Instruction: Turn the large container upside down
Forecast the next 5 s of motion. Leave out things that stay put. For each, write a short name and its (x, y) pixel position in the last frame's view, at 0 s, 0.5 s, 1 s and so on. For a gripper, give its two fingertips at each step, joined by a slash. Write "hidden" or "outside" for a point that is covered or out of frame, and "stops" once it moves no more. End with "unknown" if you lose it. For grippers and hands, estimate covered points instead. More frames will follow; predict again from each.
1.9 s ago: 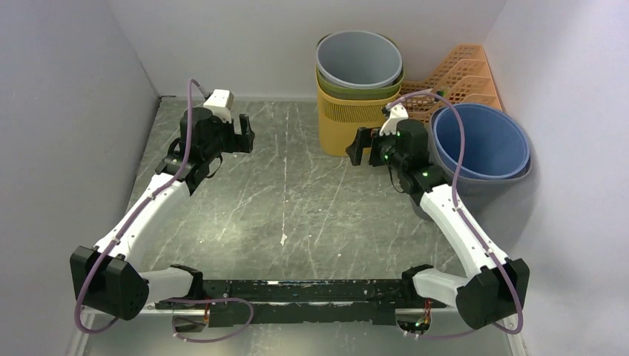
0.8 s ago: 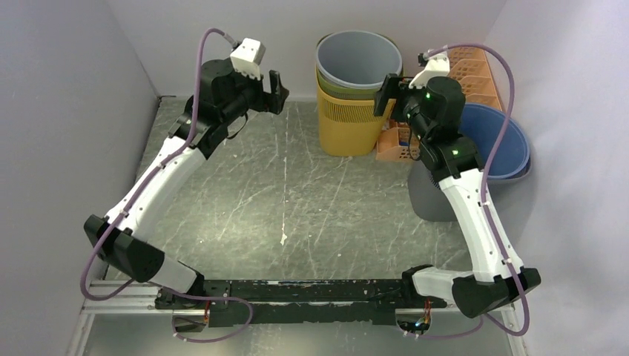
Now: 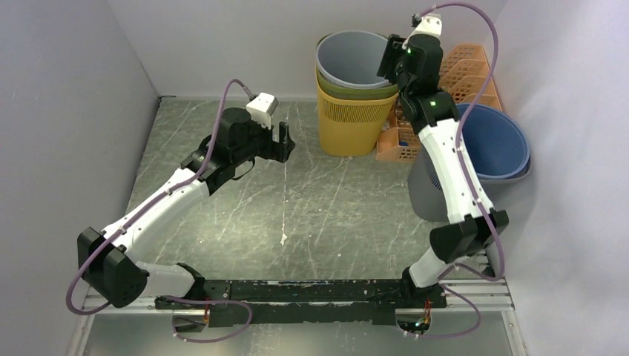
large grey bucket: (355, 87) (355, 87) (355, 87) (353, 86) (349, 84) (337, 82) (334, 60) (340, 30) (360, 49) (351, 97) (342, 144)
green mesh basket: (356, 90) (356, 90) (356, 90) (354, 90) (351, 90) (339, 88) (334, 85) stops
yellow mesh basket: (355, 102) (355, 102) (355, 102) (353, 102) (350, 101) (339, 101) (333, 100) stops
robot's left gripper: (270, 135)/(294, 144) (268, 139)/(292, 149) (267, 141)/(292, 150) (267, 146)/(291, 156) (262, 148)/(286, 159) (260, 151)/(284, 162) (256, 150)/(281, 161) (244, 144)/(272, 154) (195, 110)/(232, 111) (185, 90)/(223, 94) (228, 117)/(259, 129)
robot's right gripper: (387, 58)/(407, 61) (401, 55)/(413, 59) (392, 66)/(403, 70) (388, 65)/(401, 69) (387, 65)/(392, 66) (379, 64)/(381, 64) (383, 34)/(385, 34) outside (446, 20)/(448, 19) (385, 109)/(387, 109) (376, 146)/(378, 146)

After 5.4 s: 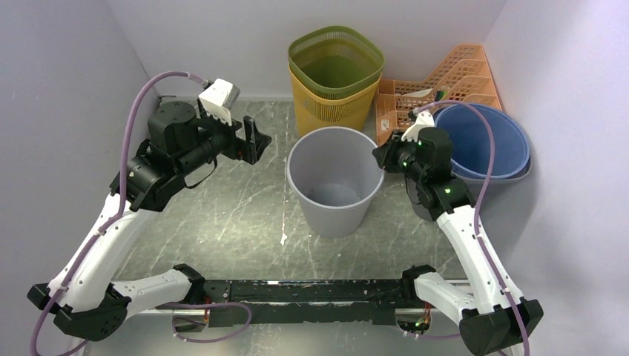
large grey bucket: (335, 180) (339, 181) (340, 181) (321, 179) (307, 177) (316, 175) (316, 186) (317, 189) (305, 171) (287, 162) (274, 159)
robot's left gripper: (242, 124)/(270, 137) (311, 153)/(332, 177) (343, 186)/(360, 216) (347, 197)/(350, 203) (335, 202)/(335, 203) (315, 173)/(316, 174) (290, 169)/(290, 169) (296, 166)/(295, 166) (263, 154)/(263, 154) (250, 177)/(247, 164) (239, 173)/(238, 160)
robot's right gripper: (375, 150)/(380, 150) (377, 126)/(408, 128) (398, 102)/(433, 111) (400, 108)/(435, 117) (409, 118)/(443, 130) (415, 124)/(447, 138) (419, 126)/(451, 139) (419, 124)/(450, 138) (413, 121)/(445, 133) (408, 120)/(438, 131) (404, 122)/(434, 132)

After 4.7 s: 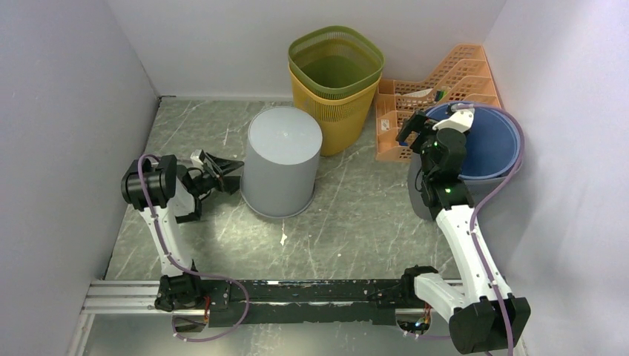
large grey bucket: (281, 162) (268, 156) (268, 156) (267, 156) (261, 149) (250, 139) (237, 127) (217, 102) (206, 96) stops
robot's left gripper: (247, 179)/(244, 164) (230, 161)/(235, 149) (210, 162)/(227, 150) (205, 109)/(225, 111) (310, 157)/(324, 174) (293, 188)/(315, 201) (263, 163)/(288, 164) (224, 141)/(248, 135) (196, 138)/(219, 129) (235, 140)/(257, 135) (264, 118)/(284, 119)
robot's right gripper: (406, 121)/(436, 132) (404, 123)/(434, 133) (403, 127)/(435, 137) (414, 114)/(447, 125) (424, 99)/(460, 110) (417, 109)/(452, 118) (409, 118)/(443, 125) (405, 121)/(438, 127) (401, 122)/(434, 128) stops

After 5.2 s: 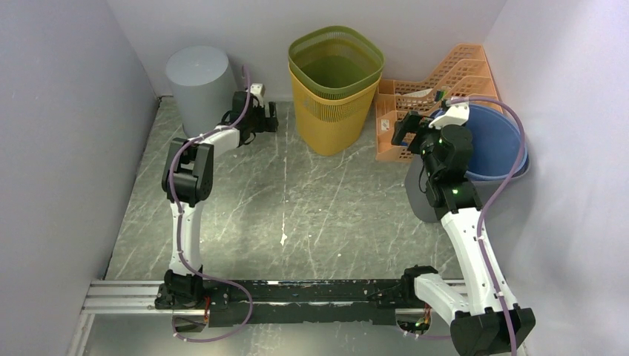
large grey bucket: (203, 94) (175, 89) (168, 89) stops
green mesh basket: (334, 83) (334, 83) (334, 83) (334, 83) (334, 83) (334, 83) (324, 80) (306, 74) (305, 73) (301, 78) (299, 84)
yellow mesh basket: (333, 100) (333, 100) (333, 100) (333, 100) (333, 100) (333, 100) (324, 97) (307, 91) (306, 91) (302, 95) (300, 100)
robot's left gripper: (256, 122)/(277, 124) (215, 122)/(237, 120) (219, 117)/(241, 116) (261, 68)/(284, 77) (314, 63)/(327, 90) (336, 86)/(341, 113) (337, 89)/(338, 94) (334, 92)/(337, 102) (327, 90)/(331, 100) (326, 85)/(331, 94) (331, 74)/(333, 78)

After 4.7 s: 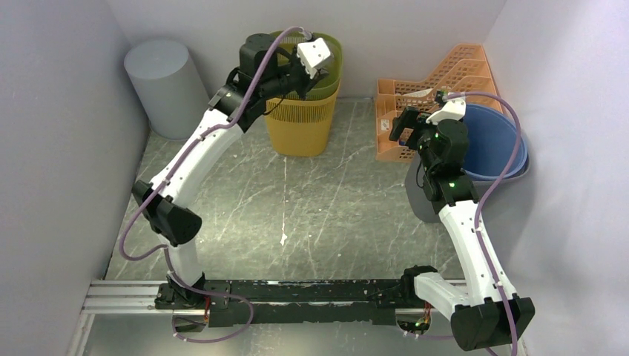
robot's left gripper: (330, 75)/(330, 75) (332, 87)/(337, 102) (322, 96)/(325, 103) (322, 97)/(322, 97) (318, 66)/(320, 71) (301, 67)/(309, 94) (304, 82)/(308, 99) (303, 88)/(305, 98) (304, 85)/(309, 94) (310, 52)/(310, 52) (287, 72)/(304, 97)
robot's right gripper: (396, 119)/(429, 125) (397, 121)/(430, 127) (397, 121)/(430, 128) (397, 120)/(429, 126) (396, 120)/(429, 125) (397, 121)/(430, 127) (397, 120)/(429, 126) (396, 118)/(429, 124) (396, 118)/(429, 124) (396, 119)/(429, 125) (387, 106)/(419, 111)

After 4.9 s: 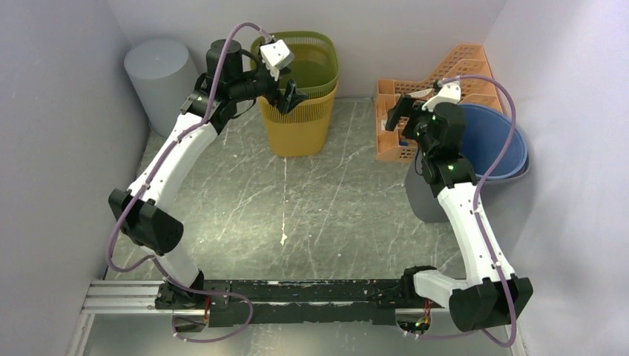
green mesh basket: (295, 84) (295, 84) (295, 84) (294, 85) (295, 92) (309, 80) (325, 56) (338, 48) (336, 63) (318, 105) (307, 140)
yellow mesh basket: (296, 101) (296, 101) (296, 101) (295, 103) (296, 110) (315, 109) (338, 103) (340, 102) stops
robot's left gripper: (292, 71)/(308, 97) (259, 68)/(284, 91) (257, 92)/(282, 111) (252, 97)/(277, 116) (250, 103)/(275, 122) (244, 100)/(270, 119) (233, 100)/(262, 116) (207, 96)/(240, 105) (160, 70)/(198, 70) (155, 55)/(195, 57) (204, 99)/(233, 106)
robot's right gripper: (390, 110)/(422, 116) (352, 70)/(383, 72) (330, 51)/(359, 54) (320, 69)/(337, 71) (333, 73)/(335, 73) (362, 64)/(365, 64) (380, 40)/(383, 40) outside (421, 37)/(424, 37) (365, 114)/(367, 114) (350, 136)/(352, 136)

